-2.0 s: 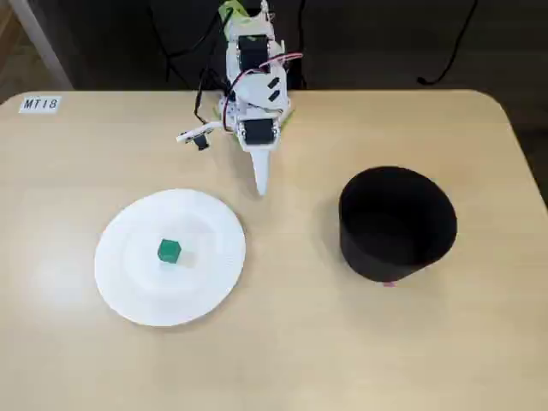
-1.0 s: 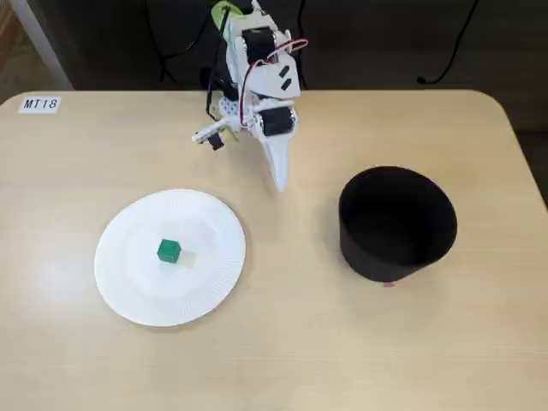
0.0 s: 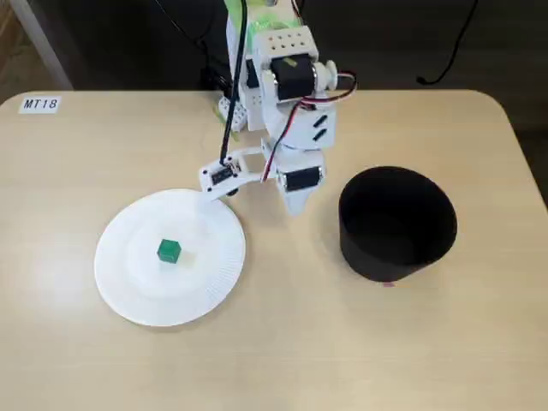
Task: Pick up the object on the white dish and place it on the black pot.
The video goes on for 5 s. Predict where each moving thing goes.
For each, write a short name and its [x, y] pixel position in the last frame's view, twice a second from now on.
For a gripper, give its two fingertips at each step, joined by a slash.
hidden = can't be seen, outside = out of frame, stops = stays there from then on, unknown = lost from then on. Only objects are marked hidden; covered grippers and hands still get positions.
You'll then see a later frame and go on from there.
small green cube: [169, 251] [169, 251] [169, 251] [169, 251] [169, 251] [169, 251] [169, 251] [170, 249] [175, 243] [176, 240] [229, 207]
white robot gripper: [295, 214]/[293, 208] [273, 231]/[272, 224] [252, 248]/[252, 240] [221, 258]/[224, 246] [182, 259]/[190, 239] [163, 260]/[175, 234] [160, 261]/[175, 233] [161, 259]/[176, 232] [167, 252]/[178, 231] [170, 248]/[179, 232] [223, 218]/[228, 203]

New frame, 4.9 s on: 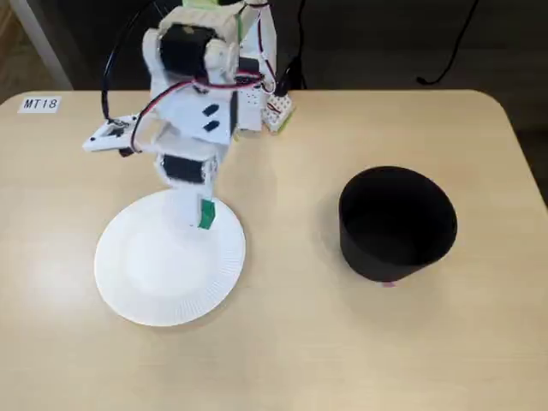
small green cube: [202, 213] [335, 180] [407, 197] [408, 216] [393, 221] [387, 231] stops
white robot gripper: [194, 225]/[202, 210] [336, 189]/[330, 174] [414, 205]/[396, 188] [416, 225]/[398, 208] [400, 232]/[385, 214] [403, 237]/[378, 211] [390, 223]/[379, 211] [350, 183]/[345, 176] [316, 170]/[313, 164] [290, 179]/[288, 173] [263, 187]/[263, 183]

